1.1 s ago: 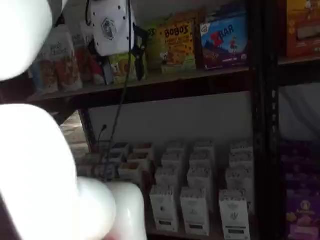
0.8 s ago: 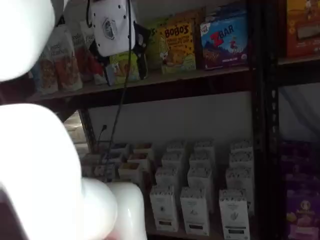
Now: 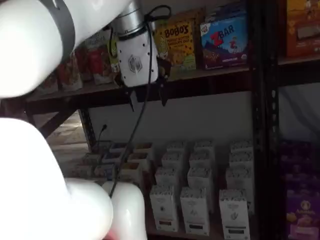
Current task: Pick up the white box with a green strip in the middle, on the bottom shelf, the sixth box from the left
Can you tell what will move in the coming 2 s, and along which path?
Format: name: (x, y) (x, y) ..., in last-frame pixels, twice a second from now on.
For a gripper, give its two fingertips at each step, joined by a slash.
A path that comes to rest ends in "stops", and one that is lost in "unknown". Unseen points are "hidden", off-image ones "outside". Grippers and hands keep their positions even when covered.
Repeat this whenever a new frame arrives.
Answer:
gripper: (137, 105)/(164, 100) (153, 129)/(179, 126) (162, 153)/(186, 151) (171, 177)/(195, 176) (181, 195)/(204, 193)

